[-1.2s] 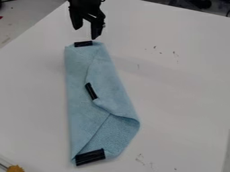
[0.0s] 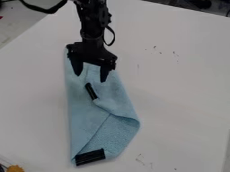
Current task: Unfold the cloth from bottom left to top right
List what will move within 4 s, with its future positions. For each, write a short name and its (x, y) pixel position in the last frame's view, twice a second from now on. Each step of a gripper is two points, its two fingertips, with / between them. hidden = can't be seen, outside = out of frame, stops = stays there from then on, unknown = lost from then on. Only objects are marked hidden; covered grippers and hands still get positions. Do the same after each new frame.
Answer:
light blue cloth with black taped corners: (97, 105) (97, 105) (97, 105) (98, 105) (98, 103) (101, 100) (104, 98) (107, 98) (108, 98)
black robot gripper: (78, 75)/(102, 82) (81, 85)/(103, 90) (85, 91)/(100, 94) (91, 91)/(96, 91) (102, 82)/(106, 83) (120, 77)/(125, 78) (137, 76)/(144, 77) (150, 80)/(166, 82) (159, 82)/(187, 89)

